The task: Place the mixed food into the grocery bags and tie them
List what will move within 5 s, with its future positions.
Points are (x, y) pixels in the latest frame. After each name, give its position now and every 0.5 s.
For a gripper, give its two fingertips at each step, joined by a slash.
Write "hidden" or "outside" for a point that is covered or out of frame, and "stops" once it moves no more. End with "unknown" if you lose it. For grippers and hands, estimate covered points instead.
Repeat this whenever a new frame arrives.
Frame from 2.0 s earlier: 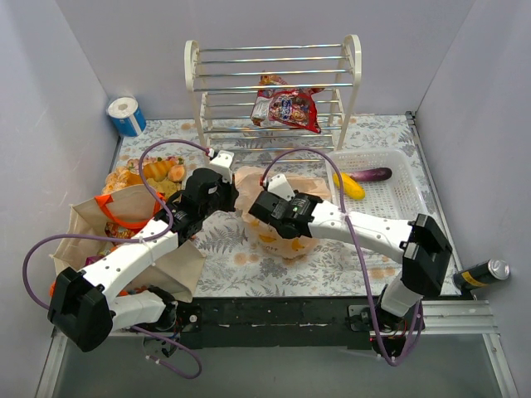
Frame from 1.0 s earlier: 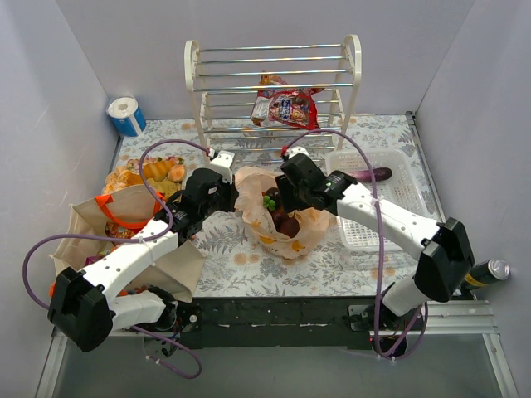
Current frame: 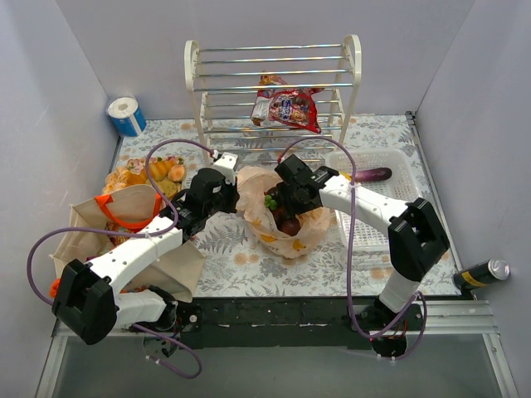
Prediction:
banana-print plastic bag: (283, 212) (284, 212) (282, 213) (281, 214) (279, 179) (280, 199) (280, 205) (280, 205) (280, 205) (279, 206) (283, 206)
robot's left gripper: (238, 195)/(239, 195) (238, 195)/(239, 195) (236, 163)/(237, 164) (235, 189)/(236, 189) (218, 148)/(219, 148) (235, 184)/(252, 186) (208, 130)/(241, 144) (191, 128)/(216, 130) (193, 131)/(217, 136) (198, 133)/(221, 139) (213, 137)/(228, 157)
robot's right gripper: (291, 214)/(305, 209) (296, 212)/(300, 210) (302, 177)/(302, 177) (318, 191)/(318, 191) (336, 145)/(336, 145) (319, 183)/(336, 177) (295, 169)/(314, 149) (239, 184)/(246, 153) (219, 191)/(222, 159) (223, 180)/(225, 168) (240, 163)/(240, 163)

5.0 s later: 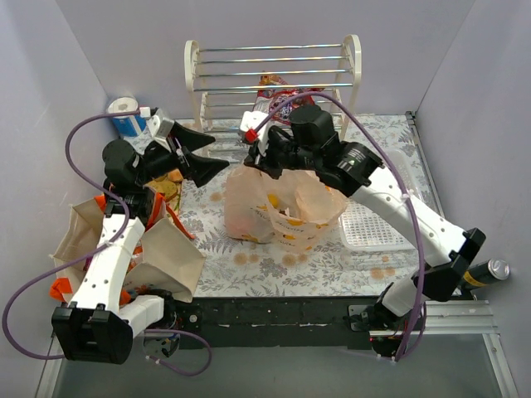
banana-print plastic bag: (284, 206) (289, 211) (292, 213) (292, 213) (293, 214) (285, 208) (280, 207) (278, 209) (279, 200) (273, 208) (273, 216)
robot's left gripper: (215, 138)/(229, 161) (258, 160)/(260, 194) (279, 165)/(283, 193) (292, 183)/(295, 204) (298, 193)/(299, 196) (279, 186)/(279, 187) (264, 189)/(265, 189) (261, 190)/(261, 190) (247, 179)/(247, 179) (239, 176)/(240, 176) (265, 187)/(266, 187)
robot's right gripper: (243, 162)/(243, 162) (270, 168)/(270, 168) (267, 169)/(267, 169) (268, 167)/(268, 167) (271, 165)/(271, 165) (300, 165)/(319, 143) (303, 182)/(312, 154) (300, 187)/(302, 164) (325, 156)/(325, 156) (348, 173)/(348, 173) (333, 174)/(333, 174)

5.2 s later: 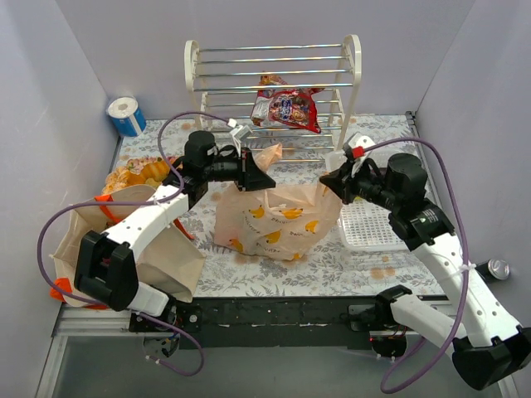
robot's left gripper: (275, 184)/(276, 184) (295, 203)/(296, 203) (292, 198)/(297, 210) (295, 199)/(300, 208) (296, 201)/(300, 210) (298, 200)/(301, 207) (300, 202)/(300, 202) (297, 210)/(297, 210) (296, 211)/(296, 212) (293, 206)/(295, 213) (288, 190)/(294, 209)
robot's right gripper: (320, 177)/(320, 177) (295, 185)/(295, 185) (289, 178)/(289, 178) (281, 176)/(281, 176) (281, 176)/(281, 176) (281, 176)/(281, 176) (280, 176)/(280, 176) (286, 161)/(298, 152) (288, 178)/(299, 173) (293, 178)/(293, 178) (294, 177)/(294, 177)

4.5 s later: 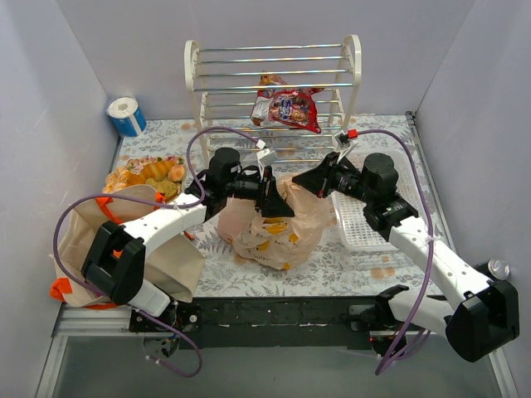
robot's left gripper: (292, 205)/(295, 213) (288, 188)/(295, 207) (269, 151)/(289, 175) (306, 183)/(312, 214) (323, 194)/(327, 226) (322, 200)/(323, 202) (298, 186)/(299, 188) (283, 181)/(285, 183) (282, 187)/(284, 190) (284, 190)/(285, 191) (280, 190)/(281, 191)
robot's right gripper: (293, 177)/(293, 177) (294, 177)/(294, 177) (294, 178)/(294, 178) (294, 180)/(294, 180) (294, 180)/(294, 180) (294, 180)/(294, 180) (300, 183)/(300, 183) (299, 190)/(299, 190) (298, 190)/(298, 190) (283, 192)/(283, 192) (273, 209)/(273, 209)

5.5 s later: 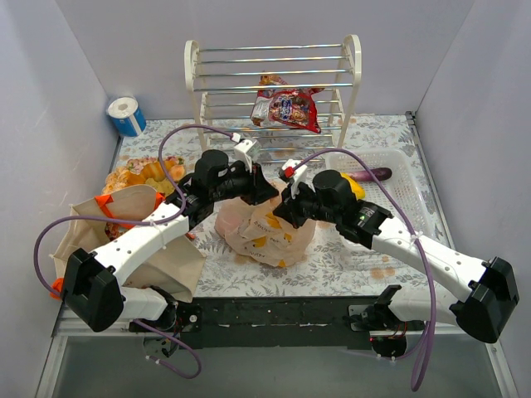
robot's left gripper: (277, 191)/(279, 192) (277, 197)/(283, 200) (283, 206)/(283, 207) (279, 201)/(279, 202) (278, 201)/(278, 202) (276, 201)/(277, 202) (274, 200)/(274, 201) (279, 199)/(280, 200) (280, 203)/(281, 204) (274, 201)/(275, 201) (273, 196)/(274, 197)
robot's right gripper: (273, 211)/(273, 211) (273, 212)/(273, 212) (273, 215)/(273, 215) (278, 205)/(293, 191) (279, 208)/(290, 196) (267, 217)/(274, 208) (272, 208)/(272, 208) (282, 204)/(282, 204) (284, 209)/(294, 202) (291, 205)/(305, 193) (280, 216)/(289, 203)

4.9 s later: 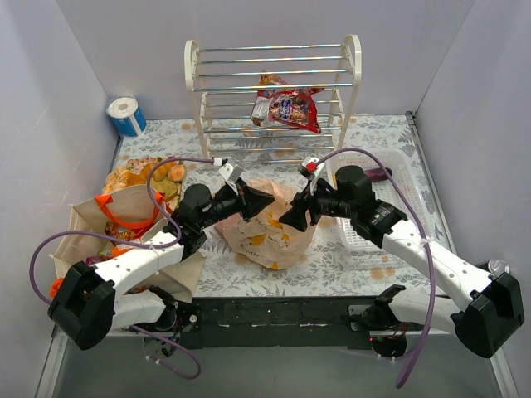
robot's right gripper: (279, 217)/(288, 204) (281, 212)/(292, 200) (302, 194)/(306, 189) (301, 200)/(309, 185) (283, 213)/(292, 197) (282, 206)/(293, 191) (288, 192)/(288, 192) (283, 194)/(283, 194) (277, 214)/(277, 214) stops

